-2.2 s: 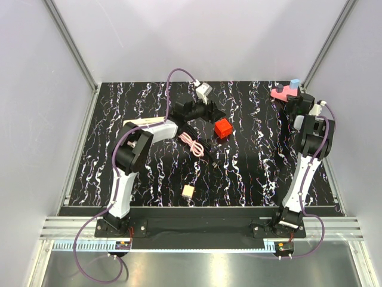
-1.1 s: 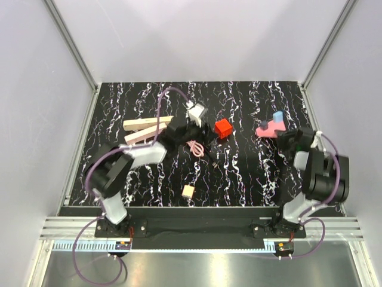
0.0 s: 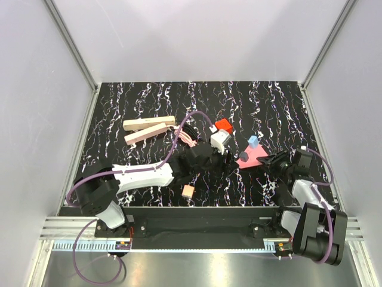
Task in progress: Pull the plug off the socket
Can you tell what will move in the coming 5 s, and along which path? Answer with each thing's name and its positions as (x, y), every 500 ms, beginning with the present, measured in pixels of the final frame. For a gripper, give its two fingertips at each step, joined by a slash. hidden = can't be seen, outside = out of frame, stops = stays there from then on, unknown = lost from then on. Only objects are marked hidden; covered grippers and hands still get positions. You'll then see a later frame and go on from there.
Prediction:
robot's left gripper: (228, 157)/(238, 165) (223, 158)/(234, 166) (221, 157)/(232, 166) (224, 157)/(235, 166) (241, 146)/(250, 155) (242, 149)/(251, 158) (241, 153)/(249, 162) (244, 155)/(250, 160) stops
robot's right gripper: (258, 159)/(260, 164) (255, 161)/(261, 177) (255, 167)/(265, 183) (260, 152)/(264, 156) (254, 155)/(254, 155) (256, 157)/(256, 157) (255, 159)/(255, 159) (254, 158)/(254, 158) (253, 158)/(253, 158) (252, 156)/(252, 156) (251, 156)/(251, 156)

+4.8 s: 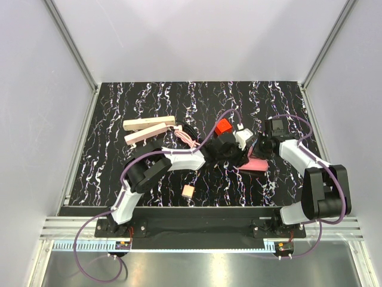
dark grey plug: (244, 159) (244, 159) hidden hidden hidden hidden hidden hidden hidden (170, 190) (171, 190)
robot's left gripper: (244, 156)/(248, 160) (244, 156)/(248, 160) (243, 156)/(247, 159) (243, 155)/(247, 159) (243, 155)/(247, 158) (241, 151)/(245, 154) (233, 142)/(237, 145) (208, 148)/(213, 150) (173, 173)/(178, 175) (170, 188)/(175, 190) (172, 187)/(177, 189)

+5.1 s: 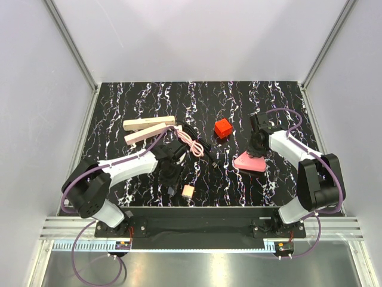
robot's left gripper: (172, 188)/(177, 190) (169, 185)/(181, 189) (169, 154)/(183, 159) (189, 156)/(200, 162) (228, 131)/(235, 136) (241, 144)/(246, 148) (246, 154)/(247, 155) (247, 157)/(248, 158) (248, 157)/(248, 157) stops
robot's right gripper: (252, 157)/(252, 157) (251, 157)/(251, 157) (251, 157)/(251, 157) (254, 159)/(254, 159) (258, 148)/(262, 149) (263, 141)/(284, 148) (258, 140)/(278, 148) (251, 139)/(271, 148) (251, 134)/(267, 144) (250, 141)/(262, 149) (251, 145)/(261, 151)

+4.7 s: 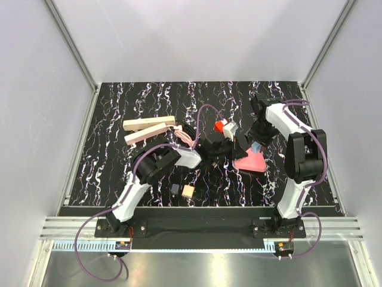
pink triangular socket: (250, 161) (250, 161) (251, 161) (252, 160) (253, 159) (254, 158) (255, 157) (255, 157) (254, 158) (254, 156) (254, 153)
robot's left gripper: (247, 154)/(247, 154) (249, 153)/(249, 153) (251, 152)/(251, 152) (251, 151)/(251, 151) (253, 150)/(253, 150) (254, 149)/(254, 149) (255, 148)/(255, 148) (255, 150)/(255, 150) (257, 153)/(257, 153) (258, 150)/(258, 150) (260, 151)/(260, 151)
robot's right gripper: (250, 144)/(261, 151) (252, 145)/(260, 151) (254, 148)/(259, 151) (254, 147)/(259, 150) (255, 146)/(260, 149) (256, 144)/(261, 147) (257, 143)/(262, 146) (256, 144)/(261, 147) (255, 144)/(260, 147) (255, 143)/(260, 145) (256, 140)/(261, 143)

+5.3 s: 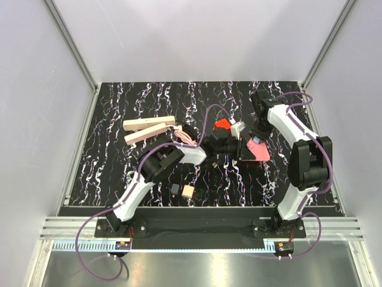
pink triangular socket: (254, 151) (258, 158) stops
light blue plug: (257, 139) (259, 145) (257, 146) (256, 147) (256, 145) (255, 142) (254, 146) (251, 154) (215, 188) (205, 196) (201, 196)
robot's left gripper: (253, 156)/(255, 157) (235, 144)/(241, 146) (243, 154)/(244, 155) (254, 154)/(254, 154) (254, 153)/(254, 153) (256, 152)/(256, 152) (249, 151)/(250, 151) (218, 133)/(219, 134) (208, 128)/(209, 129) (188, 122)/(190, 122) (189, 122)/(190, 122)
robot's right gripper: (255, 140)/(260, 143) (257, 146)/(262, 149) (254, 147)/(260, 150) (253, 148)/(258, 151) (253, 147)/(259, 150) (251, 140)/(256, 143) (257, 144)/(262, 147) (249, 153)/(255, 155) (212, 191)/(217, 190) (202, 199)/(207, 198) (198, 198)/(203, 196)

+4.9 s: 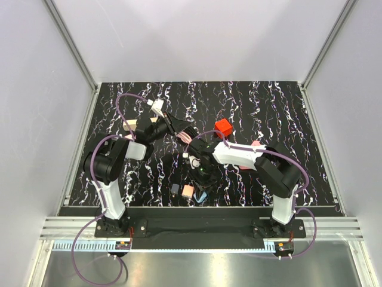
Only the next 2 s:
robot's left gripper: (189, 122)/(190, 122) (189, 123)/(190, 123) (189, 123)/(190, 123) (194, 129)/(199, 130) (170, 151)/(183, 156)
robot's right gripper: (198, 198)/(203, 197) (199, 198)/(208, 194) (200, 192)/(216, 184) (207, 167)/(226, 162) (217, 171)/(236, 172)

